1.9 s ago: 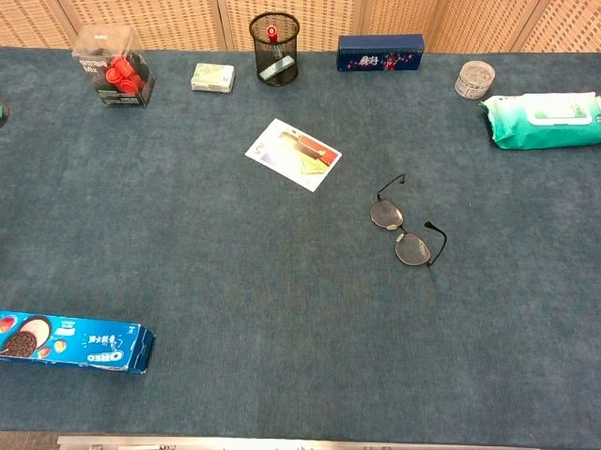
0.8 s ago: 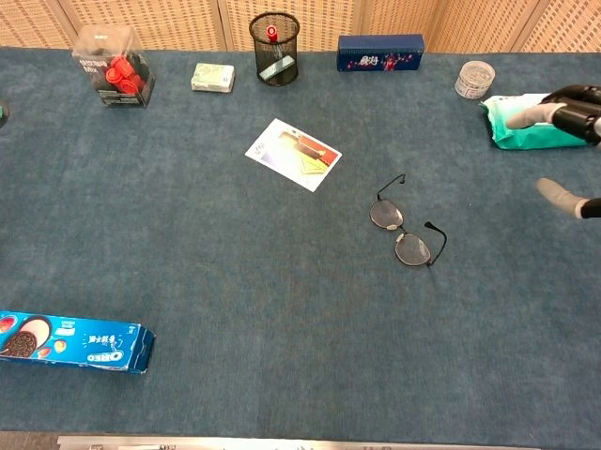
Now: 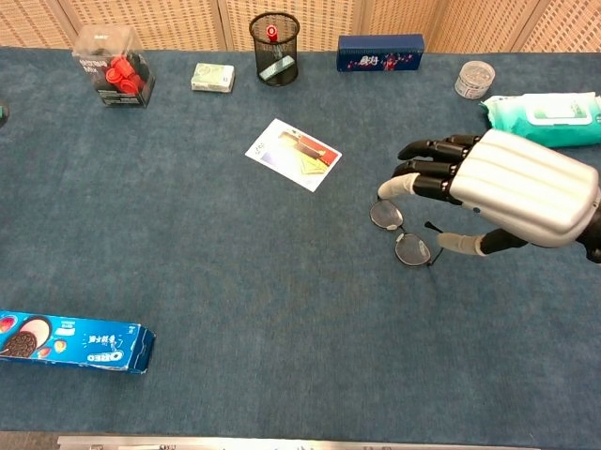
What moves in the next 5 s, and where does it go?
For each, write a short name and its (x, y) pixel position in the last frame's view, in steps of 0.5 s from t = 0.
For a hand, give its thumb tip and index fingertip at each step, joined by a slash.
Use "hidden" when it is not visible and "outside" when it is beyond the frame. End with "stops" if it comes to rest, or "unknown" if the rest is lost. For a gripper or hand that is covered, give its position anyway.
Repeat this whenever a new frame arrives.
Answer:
five-fingered robot hand: (439, 240)/(380, 193) (435, 235)/(365, 201) (437, 230)/(368, 194) (439, 226)/(373, 190) (438, 219)/(376, 181) (434, 214)/(377, 175) (414, 221)/(359, 182) (397, 231)/(339, 192) (394, 228)/(334, 192) (404, 205)/(350, 178) (411, 198)/(362, 170)

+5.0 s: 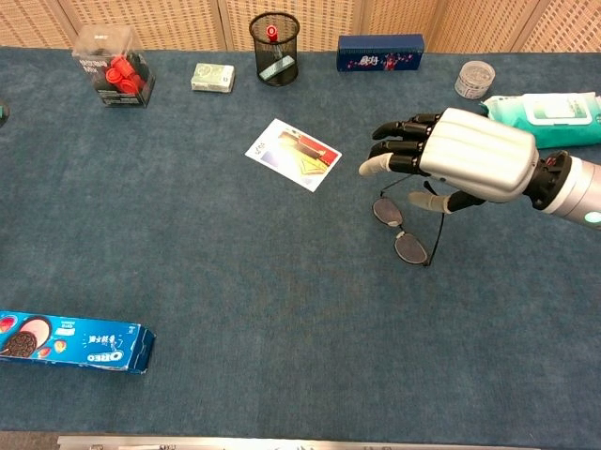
five-fingered robot hand: (411, 198)/(362, 171) (409, 193)/(364, 166) (403, 193)/(360, 168) (390, 198)/(346, 172) (391, 201)/(344, 177) (401, 196)/(354, 172) (405, 194)/(360, 169) (410, 199)/(366, 172) (408, 197)/(363, 170) (400, 201)/(354, 176) (403, 203)/(360, 179)

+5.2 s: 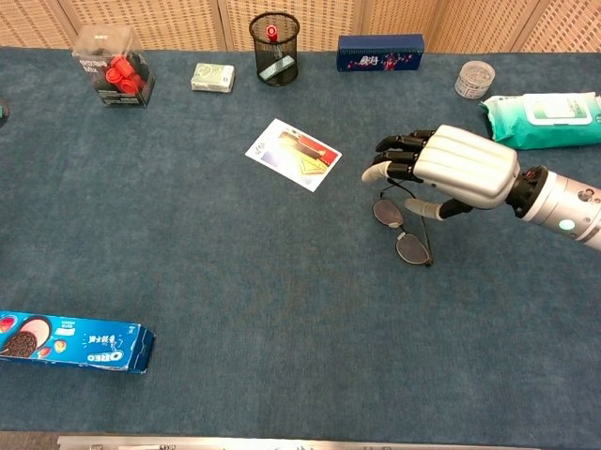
five-fingered robot hand: (407, 203)/(364, 179) (404, 206)/(363, 180) (396, 213)/(353, 186) (380, 221)/(332, 193) (379, 196)/(331, 165) (393, 182)/(349, 150) (398, 193)/(356, 163) (402, 204)/(363, 175) (405, 215)/(367, 187) (410, 219)/(372, 193) (415, 223)/(378, 197)

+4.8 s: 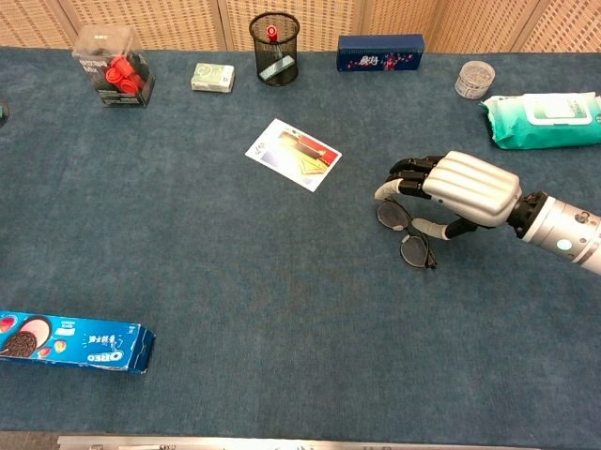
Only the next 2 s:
five-fingered robot hand: (414, 222)/(377, 196) (417, 225)/(380, 200) (429, 193)/(390, 159) outside outside

